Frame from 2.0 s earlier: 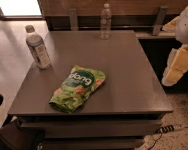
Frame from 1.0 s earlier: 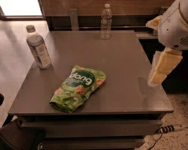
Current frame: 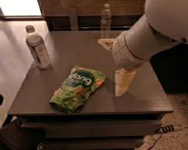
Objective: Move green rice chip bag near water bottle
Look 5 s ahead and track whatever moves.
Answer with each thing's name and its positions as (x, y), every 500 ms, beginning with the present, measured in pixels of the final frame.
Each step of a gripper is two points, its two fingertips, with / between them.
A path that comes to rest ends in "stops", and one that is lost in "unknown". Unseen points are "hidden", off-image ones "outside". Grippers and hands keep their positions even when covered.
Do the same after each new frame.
green rice chip bag: (77, 88) (77, 88) (77, 88) (77, 88) (77, 88) (77, 89) (75, 88) (74, 87) (73, 87) (74, 84) (80, 70)
robot gripper: (98, 41)/(117, 96) (96, 43)/(116, 98) (95, 43)/(115, 97) (81, 49)/(107, 95) (69, 61)/(97, 100) (59, 73)/(86, 109) (55, 82)/(77, 112) (56, 84)/(74, 108) (58, 85)/(71, 106) (58, 83)/(72, 102) (66, 69)/(79, 88)

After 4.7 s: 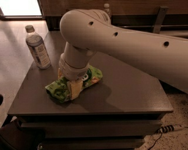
green rice chip bag: (74, 82) (84, 65) (96, 47) (107, 35) (111, 33) (115, 30) (119, 27) (124, 24) (125, 25) (124, 32) (123, 35)
robot gripper: (59, 81)/(72, 100) (69, 64)/(82, 82) (82, 47)/(92, 64) (94, 35)/(103, 52) (99, 33)/(107, 51) (103, 31)/(110, 48) (106, 28)/(113, 45) (113, 24)/(119, 40) (115, 25)/(121, 40) (115, 30)/(119, 45) (114, 33)/(118, 48)

